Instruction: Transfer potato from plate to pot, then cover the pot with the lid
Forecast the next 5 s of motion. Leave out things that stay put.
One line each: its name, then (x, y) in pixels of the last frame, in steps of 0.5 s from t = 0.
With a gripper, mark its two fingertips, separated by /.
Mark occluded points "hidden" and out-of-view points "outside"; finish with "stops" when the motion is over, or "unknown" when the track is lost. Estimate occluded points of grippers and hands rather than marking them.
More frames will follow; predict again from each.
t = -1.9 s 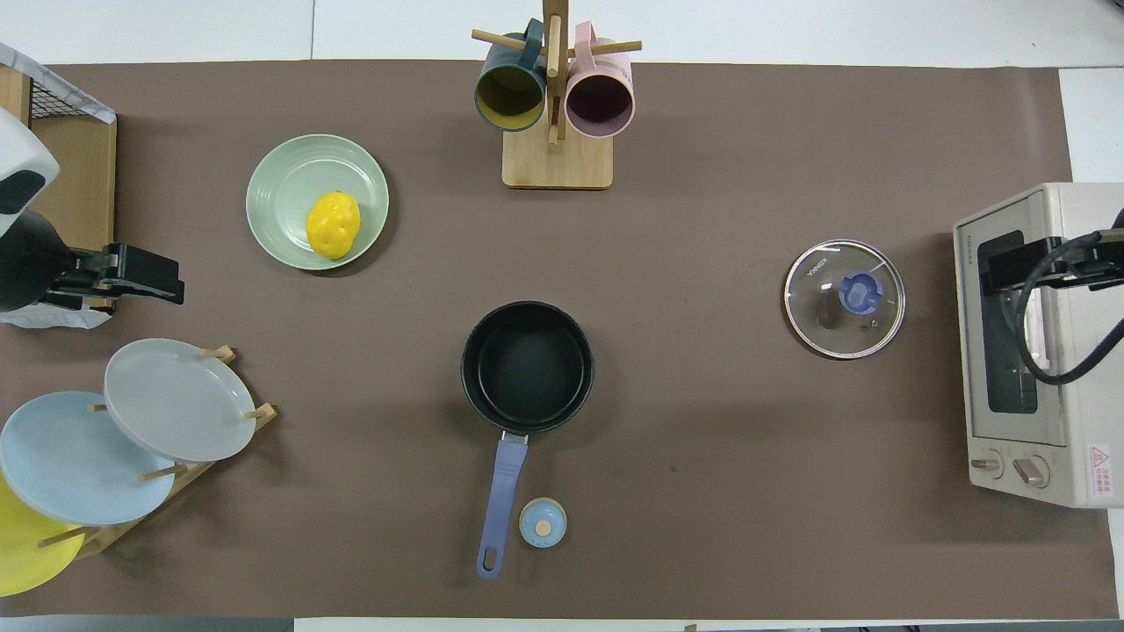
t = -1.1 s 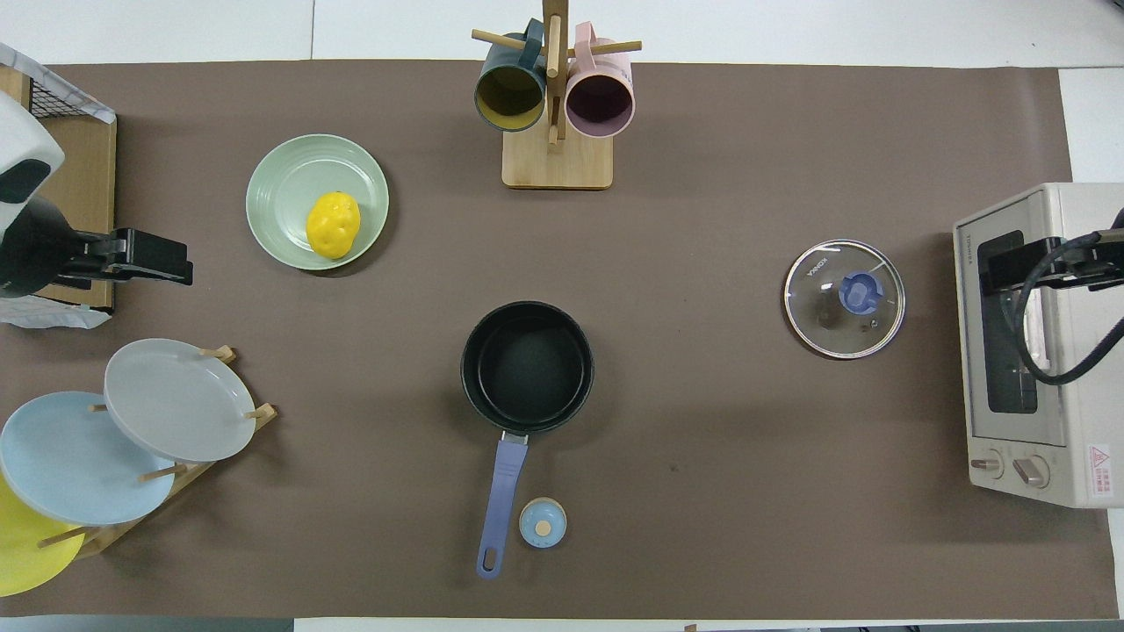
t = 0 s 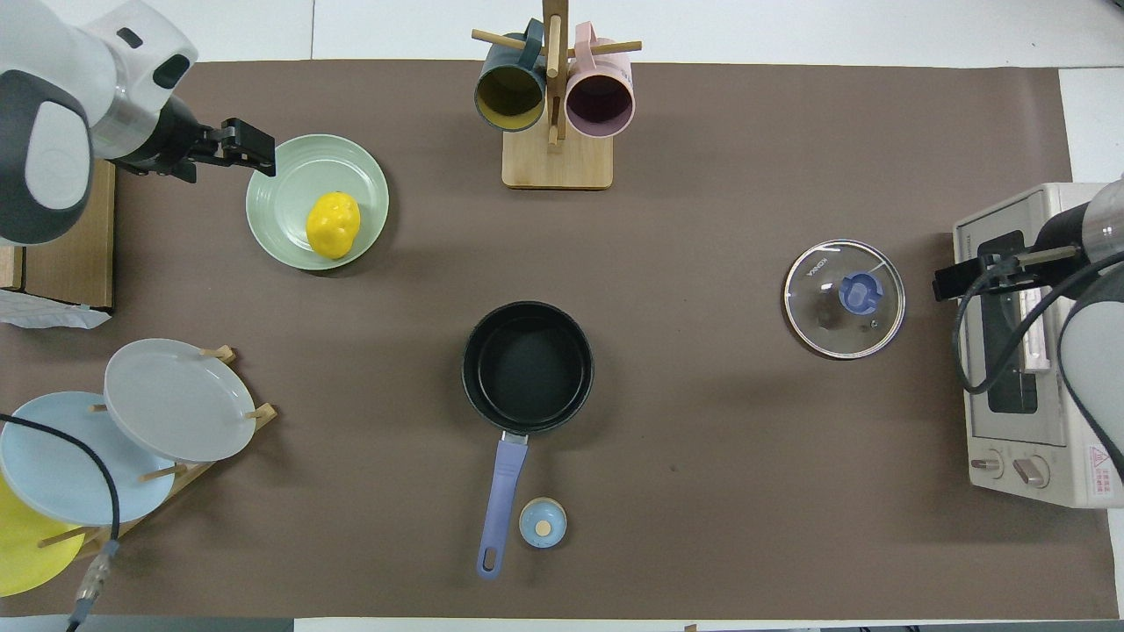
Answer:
yellow potato: (334, 225) (334, 225) (334, 225) (331, 226) (322, 223) (299, 197) (300, 206) (382, 270) (464, 334) (523, 382) (525, 390)
glass lid with blue knob: (845, 298) (845, 298) (845, 298) (845, 298) (842, 300) (849, 297) (837, 290) (789, 290) (740, 290) (706, 290) (705, 290)
robot's left gripper: (275, 161)/(203, 168) (337, 183)/(274, 181) (353, 205)/(294, 200) (355, 209)/(297, 204) (343, 210)/(304, 205) (315, 170)/(273, 167) (358, 193)/(306, 195) (490, 279)/(441, 279) (544, 349)/(501, 347) (543, 363)/(502, 360) (548, 373)/(505, 369)
robot's right gripper: (1017, 277)/(933, 289) (939, 269)/(870, 282) (903, 290)/(841, 302) (884, 287)/(824, 301) (868, 296)/(829, 306) (866, 296)/(839, 304) (844, 283)/(815, 291) (770, 284)/(739, 290) (728, 291)/(696, 295) stops

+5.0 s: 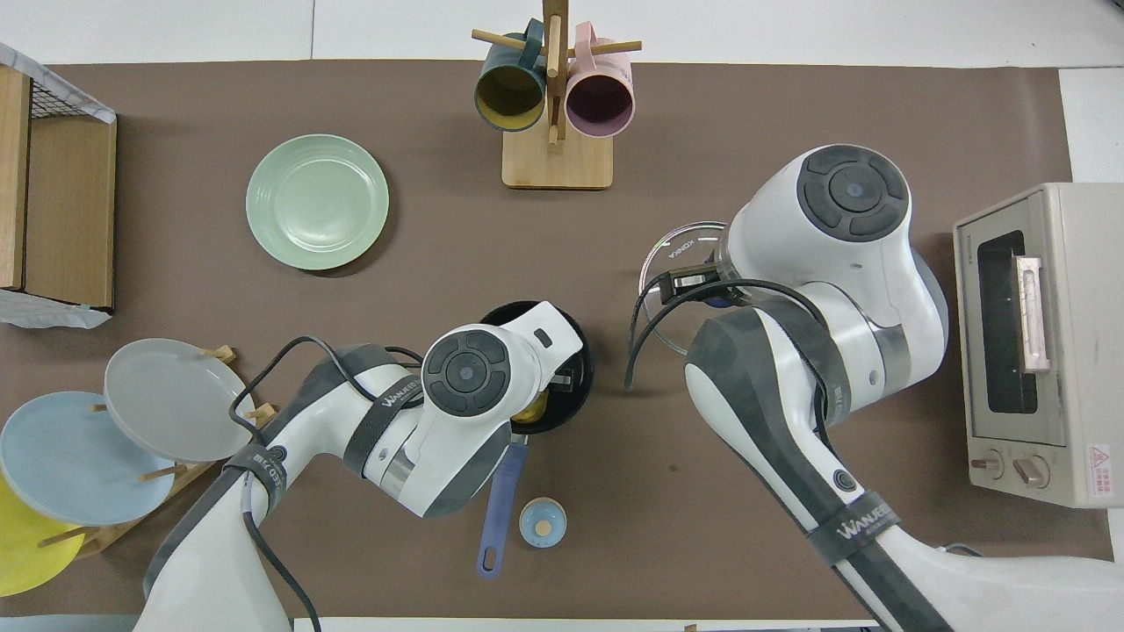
glass lid with blue knob: (706, 290) (699, 292) (678, 301) (546, 349) (515, 365) (520, 359) (524, 355) (525, 355) (525, 359) stops
robot's left gripper: (547, 373)/(506, 369) (551, 358)/(486, 352) (432, 291)/(350, 287) (269, 261)/(179, 257) (228, 263)/(139, 258) (188, 265)/(94, 261) (165, 271)/(64, 268) (180, 268)/(82, 270) (169, 266)/(70, 270) stops
robot's right gripper: (727, 292)/(694, 295) (723, 293)/(690, 297) (697, 303)/(664, 305) (558, 359)/(523, 359) (525, 372)/(493, 372) (532, 364)/(500, 364) (543, 355)/(512, 354) (543, 358)/(512, 357) (541, 364)/(509, 363) stops

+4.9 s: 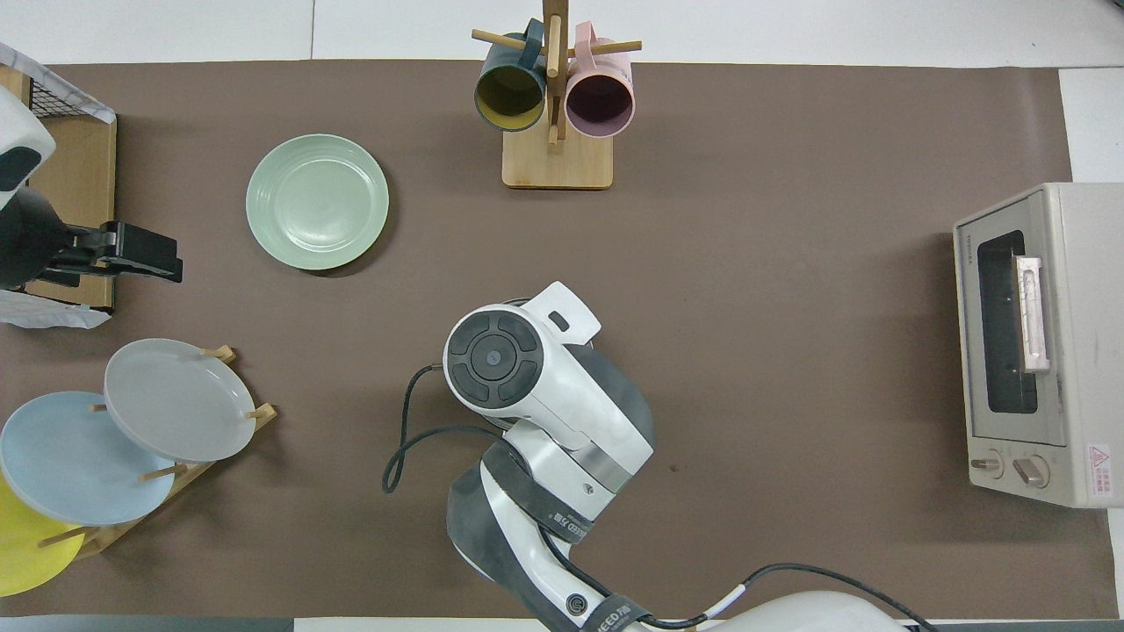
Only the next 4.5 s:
robot's left gripper: (170, 268)/(73, 273) (169, 270)/(73, 276) (166, 268)/(69, 273) (146, 263)/(49, 270) (151, 281)/(55, 287) (147, 282)/(50, 289) stops
robot's right gripper: (543, 369)/(512, 368) (552, 370)/(508, 368) (573, 355)/(504, 350) (601, 325)/(525, 318) (847, 270)/(757, 268) (1057, 298)/(950, 299) (1093, 293)/(993, 291) (1085, 285)/(988, 285) (1071, 287)/(976, 287) (1085, 293)/(990, 291)

